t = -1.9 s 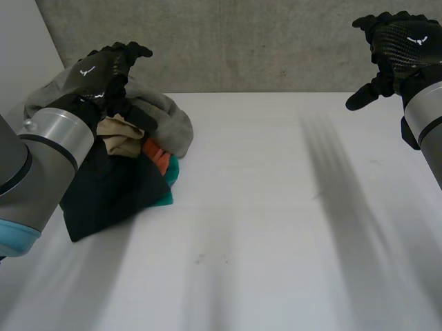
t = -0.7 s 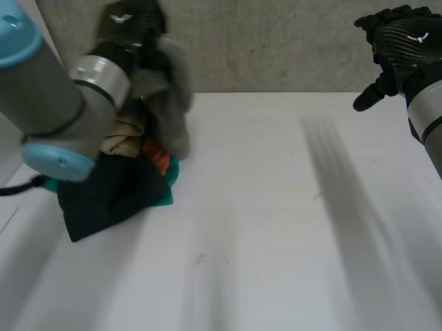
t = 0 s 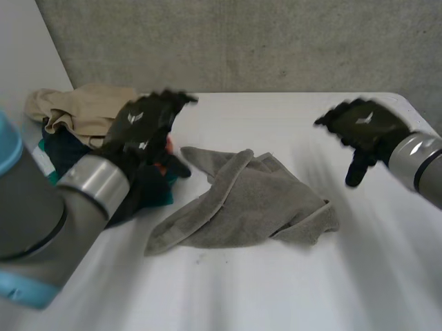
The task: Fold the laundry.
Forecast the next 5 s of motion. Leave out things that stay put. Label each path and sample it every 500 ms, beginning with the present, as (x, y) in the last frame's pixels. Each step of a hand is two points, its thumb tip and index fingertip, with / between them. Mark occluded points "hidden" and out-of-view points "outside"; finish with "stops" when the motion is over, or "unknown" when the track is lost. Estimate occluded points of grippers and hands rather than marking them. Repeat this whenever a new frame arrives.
grey towel: (245, 202) (242, 203) (254, 221) (256, 214) (243, 188) (276, 185) (280, 137) (265, 116) (273, 159) (283, 158) (300, 177)
left robot hand: (188, 174)/(196, 100) (170, 251)/(178, 205) (168, 184)/(173, 156) (168, 113)/(176, 93) (167, 72)/(178, 45) (172, 122)/(183, 97) (168, 106)/(178, 82) (162, 94)/(170, 70) (160, 153)/(169, 132) (149, 147)/(159, 125) (167, 152)/(178, 132)
right robot hand: (351, 183)/(316, 123) (313, 239)/(277, 194) (325, 232)/(285, 175) (318, 213)/(282, 155) (312, 157)/(296, 129) (373, 163)/(348, 140) (393, 137)/(367, 108) (368, 132)/(353, 102) (359, 195)/(349, 169) (403, 175)/(393, 158) (435, 163)/(422, 148)

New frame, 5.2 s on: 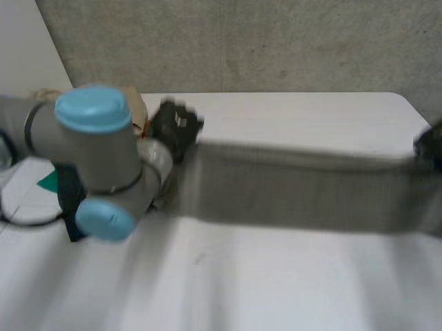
grey towel: (304, 190) (311, 61) (301, 120) (291, 179) (293, 178) (296, 183) (297, 182) (296, 174) (294, 167) (298, 196) (302, 177)
left robot hand: (184, 156)/(196, 138) (166, 57)/(175, 34) (170, 121)/(180, 101) (173, 185)/(184, 168) (171, 183)/(182, 165) (162, 198)/(175, 176) (157, 193)/(171, 170) (158, 166)/(169, 146) (160, 139)/(168, 121) (154, 213)/(169, 189) (152, 197)/(171, 168)
right robot hand: (432, 168)/(417, 152) (433, 77)/(422, 52) (412, 148)/(388, 118) (392, 218)/(354, 184) (388, 210)/(362, 188) (420, 205)/(407, 187) (438, 207)/(428, 186) (430, 209)/(422, 189) (423, 212)/(415, 191) (424, 205)/(418, 188) outside

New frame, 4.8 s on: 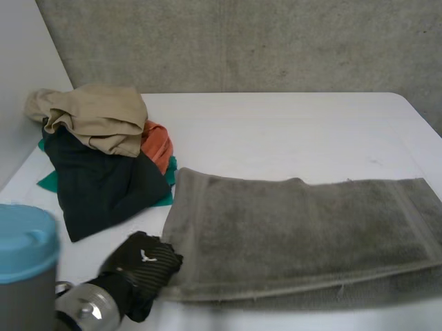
grey towel: (304, 238) (300, 86) (292, 145) (300, 221) (294, 109) (279, 103) (282, 193) (296, 213) (305, 197) (317, 203) (329, 209)
left robot hand: (147, 310)/(173, 277) (160, 28)/(168, 3) (158, 159)/(171, 136) (139, 302)/(164, 272) (143, 143)/(157, 116) (157, 122)/(165, 99) (162, 215)/(174, 195) (167, 210)/(179, 193) (181, 174)/(188, 151) (175, 187)/(188, 146) (170, 200)/(188, 141)
right robot hand: outside outside outside outside outside (415, 108)/(405, 87) (414, 193)/(397, 172) (427, 192)/(412, 174) (414, 163)/(403, 143) outside outside

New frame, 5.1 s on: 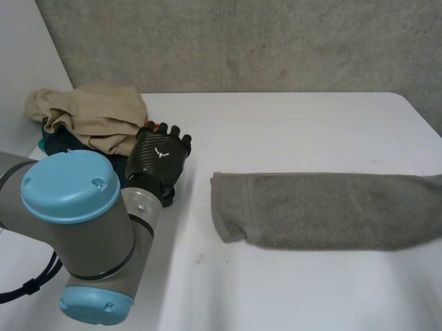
grey towel: (331, 210) (299, 210) (288, 210) (290, 210) (257, 203) (259, 210) (257, 211) (254, 211) (263, 207) (318, 181) (373, 155)
left robot hand: (168, 203)/(188, 140) (170, 201)/(190, 135) (212, 209)/(236, 148) (228, 239)/(246, 197) (183, 217)/(204, 141) (233, 179)/(253, 108) (227, 194)/(251, 123) (221, 209)/(249, 138) (220, 220)/(250, 149) (234, 217)/(270, 143) (249, 214)/(289, 138)
right robot hand: outside (228, 208)/(215, 182) (311, 229)/(291, 188) (371, 235)/(349, 205) (239, 212)/(224, 189) (291, 191)/(276, 123) (287, 212)/(274, 151) (282, 234)/(271, 178) (290, 243)/(281, 194) (348, 203)/(340, 162) (406, 164)/(400, 131)

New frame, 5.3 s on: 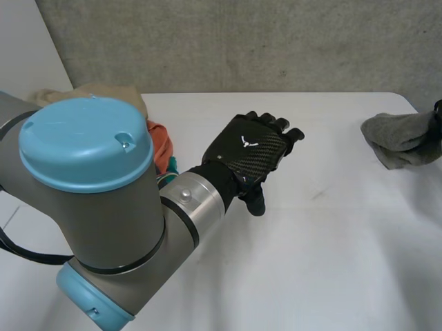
tan shorts: (93, 118) (94, 118) (94, 117) (106, 107) (205, 149) (254, 189) stops
dark garment: (102, 178) (102, 178) (102, 178) (102, 178) (103, 170) (104, 165) (89, 151) (64, 127) (52, 132) (44, 141) (40, 142)
orange towel: (135, 153) (135, 153) (135, 153) (135, 153) hidden (128, 153) (125, 154) (121, 155) (120, 155) (110, 147) (70, 116)
left robot hand: (258, 212)/(301, 135) (201, 182)/(232, 121) (145, 152)/(163, 108) (119, 103)/(125, 71) (246, 121)/(266, 58) (220, 165)/(243, 88) (119, 145)/(129, 87) (44, 113)/(41, 79) (82, 137)/(86, 105) (115, 153)/(123, 120) (42, 105)/(36, 76)
right robot hand: (441, 140)/(436, 112) (404, 173)/(387, 133) (366, 206)/(339, 154) (342, 227)/(309, 165) (373, 199)/(356, 132) (334, 213)/(309, 148) (299, 228)/(266, 168) (300, 225)/(270, 170) (301, 227)/(271, 172) stops

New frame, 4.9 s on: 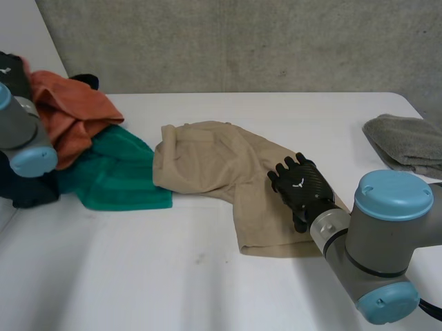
tan shorts: (252, 189) (252, 189) (252, 189) (252, 189) (252, 189) (252, 189) (252, 187) (260, 183) (291, 196) (295, 208) (297, 215)
dark garment: (40, 141) (40, 144) (40, 146) (40, 147) (39, 148) (39, 150) stops
orange towel: (68, 114) (80, 126) (93, 138) (95, 139) (85, 126) (79, 127) (83, 140) stops
teal cloth: (112, 176) (112, 176) (112, 176) (113, 173) (99, 157) (100, 155) (117, 167) stops
left robot hand: (32, 95)/(25, 67) (78, 146)/(82, 114) (123, 197)/(139, 162) (136, 192)/(148, 161) (98, 151)/(99, 127) (116, 156)/(125, 118) (178, 173)/(197, 126) (211, 145)/(223, 117) (307, 239)/(347, 180) (235, 250)/(263, 192) (191, 257)/(213, 200)
right robot hand: (300, 229)/(270, 174) (301, 229)/(271, 174) (302, 229)/(272, 174) (303, 229)/(272, 174) (304, 229)/(272, 174) (316, 222)/(283, 166) (329, 216)/(296, 159) (344, 209)/(316, 150) (380, 179)/(361, 115) (347, 199)/(319, 137) (328, 211)/(294, 150)

